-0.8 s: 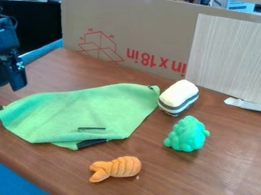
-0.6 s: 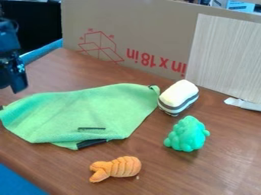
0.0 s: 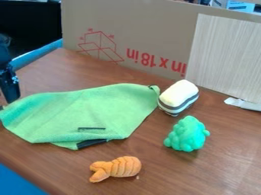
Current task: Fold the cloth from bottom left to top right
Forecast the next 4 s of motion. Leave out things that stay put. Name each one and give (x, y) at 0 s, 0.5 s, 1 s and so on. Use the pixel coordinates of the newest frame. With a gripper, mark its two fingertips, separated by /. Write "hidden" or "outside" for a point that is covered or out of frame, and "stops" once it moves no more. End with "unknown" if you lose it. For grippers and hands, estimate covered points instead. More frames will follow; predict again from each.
green cloth: (84, 114) (84, 114) (84, 114) (84, 114) (84, 114) (92, 114) (105, 109) (116, 104) (123, 104)
black robot gripper: (14, 100)/(0, 99) (14, 109)/(0, 110) (12, 116)/(0, 117) (12, 110)/(4, 111) (12, 104)/(9, 105) (52, 91)/(48, 92) (97, 72)/(94, 73) (125, 61)/(121, 62) (139, 68)/(135, 68)

